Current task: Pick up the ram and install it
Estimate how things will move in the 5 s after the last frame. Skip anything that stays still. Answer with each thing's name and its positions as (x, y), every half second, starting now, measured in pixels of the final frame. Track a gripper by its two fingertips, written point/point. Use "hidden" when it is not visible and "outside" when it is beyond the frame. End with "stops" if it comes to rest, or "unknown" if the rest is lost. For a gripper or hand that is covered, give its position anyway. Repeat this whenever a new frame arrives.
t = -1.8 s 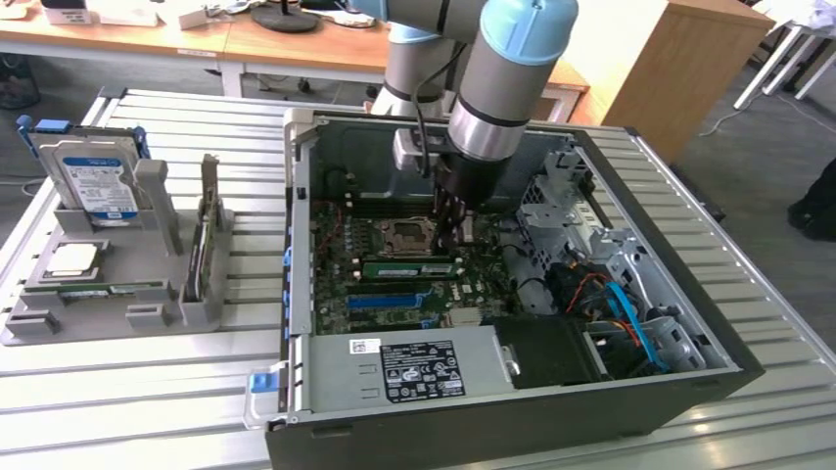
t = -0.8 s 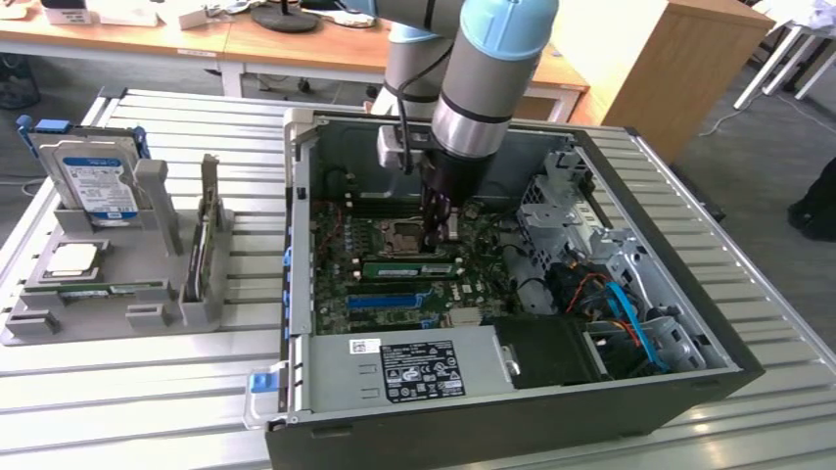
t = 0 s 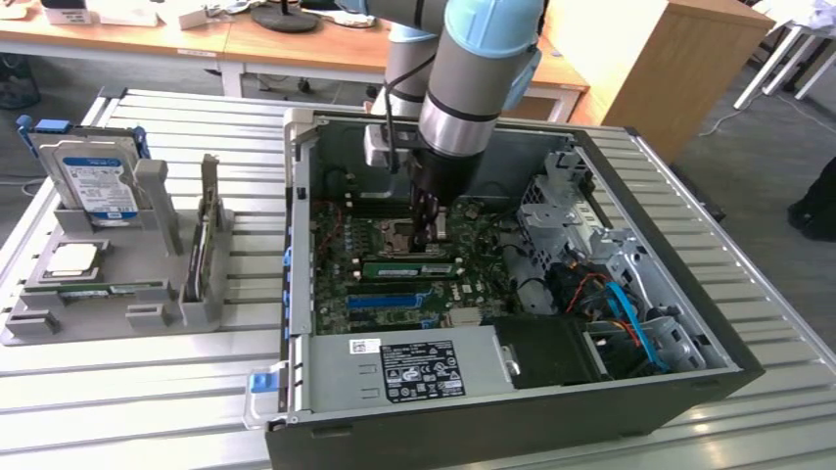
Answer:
black robot gripper: (417, 252)/(417, 248) (412, 252)/(412, 248) (407, 252)/(407, 248) (402, 253)/(402, 249) (398, 253)/(398, 250) stops

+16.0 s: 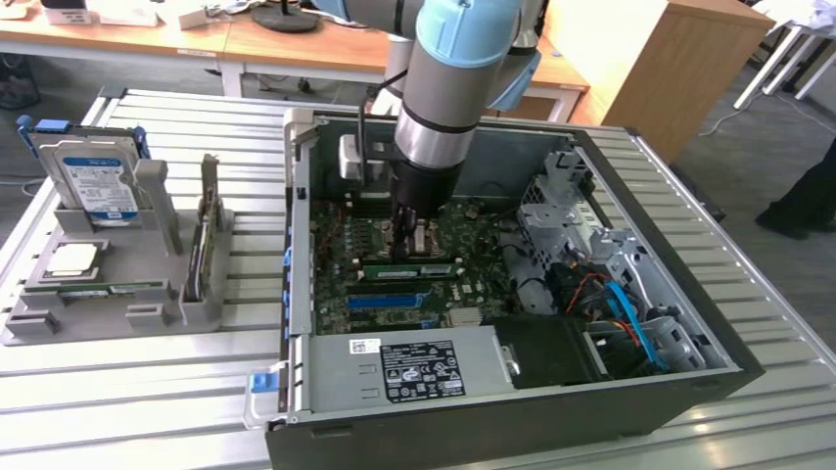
black robot gripper: (398, 264)/(398, 260) (399, 260)/(399, 257) (400, 257)/(400, 253) (403, 255)/(403, 251) (408, 255)/(408, 251) (412, 255)/(412, 251) (416, 255)/(416, 251) stops

